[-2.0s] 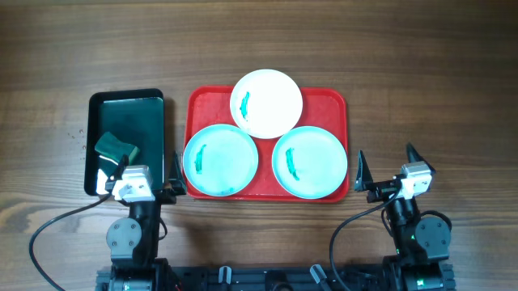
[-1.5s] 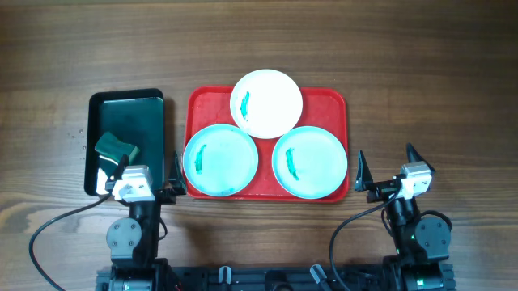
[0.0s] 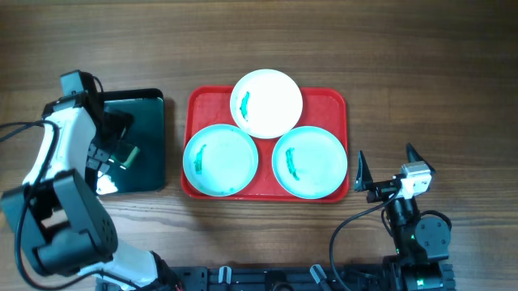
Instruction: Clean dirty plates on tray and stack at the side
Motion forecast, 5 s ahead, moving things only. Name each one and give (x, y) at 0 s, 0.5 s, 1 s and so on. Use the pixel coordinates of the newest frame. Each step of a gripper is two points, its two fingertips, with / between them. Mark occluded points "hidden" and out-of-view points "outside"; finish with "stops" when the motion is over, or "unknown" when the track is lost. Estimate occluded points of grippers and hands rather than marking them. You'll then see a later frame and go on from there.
green sponge: (117, 148) (118, 149) (121, 148) (124, 146) (126, 152) (128, 154) (129, 147) (134, 147) (133, 150) (134, 148) (135, 145)
robot's left gripper: (107, 164)/(125, 131) (126, 160)/(132, 150) (106, 157)/(123, 125) (109, 163)/(127, 131) (113, 159)/(123, 141) (126, 167)/(140, 139) (138, 156)/(143, 147) (119, 150)/(126, 136) (129, 166)/(144, 134) (129, 159)/(144, 126) (131, 147)/(134, 140)

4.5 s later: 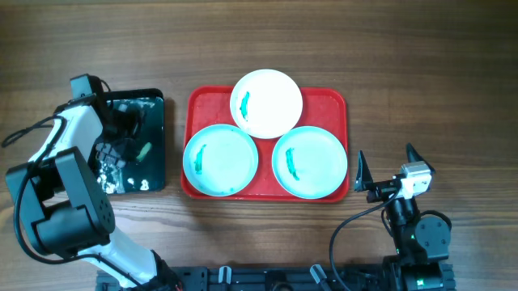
green sponge: (134, 148) (135, 145) (136, 146) (134, 145) (130, 141) (138, 122) (216, 159) (221, 162) stops
robot's left gripper: (129, 159)/(144, 126) (131, 147)/(134, 140) (137, 153)/(142, 142) (134, 147)/(134, 147) (109, 114)/(109, 114) (147, 131)/(147, 131) (230, 158)/(231, 157) (204, 154)/(224, 146) (161, 149)/(198, 127) stops
robot's right gripper: (361, 151)/(406, 144) (361, 151)/(406, 144) (361, 151)/(406, 144) (361, 151)/(406, 144) (361, 151)/(406, 144) (361, 151)/(406, 144) (361, 151)/(406, 144) (361, 151)/(406, 144) (341, 167)/(357, 153) (361, 154)/(392, 134) (238, 132)/(273, 114)

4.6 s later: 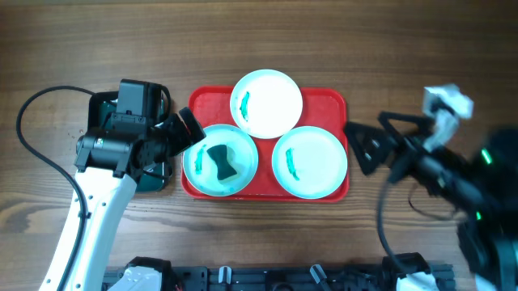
green sponge: (221, 162) (221, 162) (221, 162) (225, 162) (227, 162) (227, 162) (227, 162) (206, 157) (226, 157) (220, 150) (207, 160)
robot's left gripper: (161, 149)/(198, 127) (161, 150)/(198, 127) (161, 149)/(198, 127) (162, 150)/(198, 129) (196, 159)/(214, 148) (217, 165)/(232, 158) (224, 166)/(233, 162) (198, 156)/(198, 156) (225, 155)/(225, 155) (216, 146)/(216, 145) (202, 154)/(202, 154)
robot's right gripper: (346, 126)/(380, 115) (236, 125)/(258, 115) (250, 149)/(262, 146) (260, 151)/(260, 151) stops

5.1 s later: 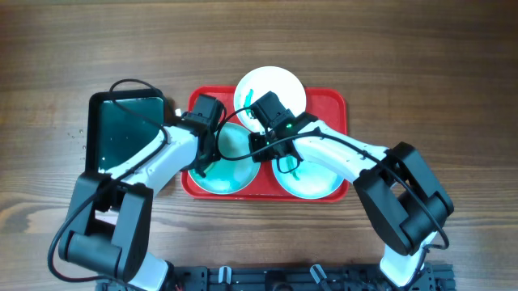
green sponge: (206, 162) (229, 157) (190, 147) (141, 147) (140, 148) (139, 149) (138, 150) (138, 150) (138, 150) (138, 150) (174, 146)
light blue plate: (224, 158) (224, 158) (223, 159) (227, 138) (250, 118) (273, 98) (310, 87) (397, 110) stops
white plate: (270, 101) (270, 101) (270, 101) (270, 101) (270, 101) (270, 101) (270, 101) (270, 101) (270, 101) (264, 103) (247, 120)
robot's left gripper: (196, 158)/(196, 158) (228, 153)/(228, 153) (189, 164)/(189, 164) (132, 139)/(132, 139) (128, 143)/(128, 143) (128, 144)/(128, 144) (128, 144)/(128, 144) (128, 144)/(129, 144) (129, 143)/(129, 143) (129, 143)/(129, 143) (153, 136)/(153, 136)
robot's right gripper: (258, 150)/(259, 150) (258, 150)/(259, 150) (256, 151)/(257, 151) (262, 123)/(263, 123) (253, 92)/(253, 92) (246, 97)/(246, 97) (376, 87)/(376, 87) (412, 104)/(429, 117) (293, 87)/(320, 88) (297, 103)/(299, 103) (256, 139)/(256, 139)

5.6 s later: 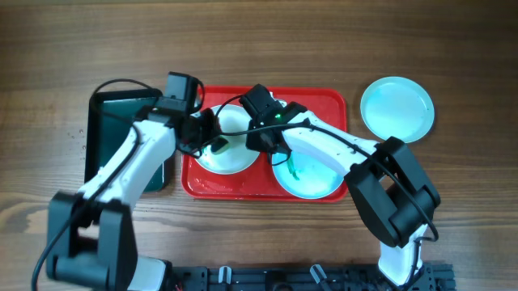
green sponge: (217, 141) (210, 143) (207, 142) (219, 132) (188, 145) (136, 141) (139, 141) stops
white plate: (227, 140) (227, 140) (227, 140) (226, 140) (223, 143) (228, 118) (242, 87) (285, 96) (380, 86) (392, 102) (397, 109)
robot's left gripper: (216, 135)/(216, 135) (227, 142)/(227, 142) (198, 140)/(198, 140) (225, 126)/(225, 126) (182, 137)/(182, 137) (126, 132)/(126, 132) (129, 134)/(129, 134) stops
robot's right gripper: (262, 143)/(262, 143) (262, 142)/(262, 142) (262, 142)/(262, 142) (262, 142)/(262, 142) (261, 143)/(261, 143) (265, 104)/(265, 104) (255, 65)/(255, 65) (306, 92)/(306, 92) (428, 108)/(429, 109) (388, 100)/(408, 117) (330, 140)/(353, 137)

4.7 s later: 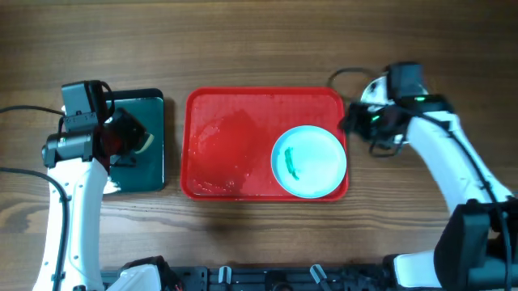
green sponge: (141, 141) (142, 141) (142, 141) (144, 140) (171, 146) (215, 157) (241, 164) (234, 161) (241, 153) (243, 142) (202, 132)
light blue plate: (308, 162) (308, 162) (306, 162) (295, 161) (278, 160) (256, 159) (243, 158) stops
robot's left gripper: (131, 133)/(131, 133) (131, 133)/(131, 133) (131, 133)/(131, 133) (131, 132)/(132, 132) (173, 132)/(173, 132) (239, 163)/(242, 162) (235, 162)/(245, 160) (238, 158)/(239, 158) (217, 146)/(217, 146) (242, 139)/(242, 139) (173, 117)/(173, 117)
robot's right gripper: (340, 128)/(363, 136) (331, 145)/(348, 141) (332, 158)/(343, 155) (320, 152)/(329, 151) (298, 154)/(298, 154) (278, 159)/(279, 159) (278, 159)/(279, 159) (278, 159)/(279, 159) (278, 159)/(279, 159) (279, 159)/(279, 159) (278, 146)/(278, 146)

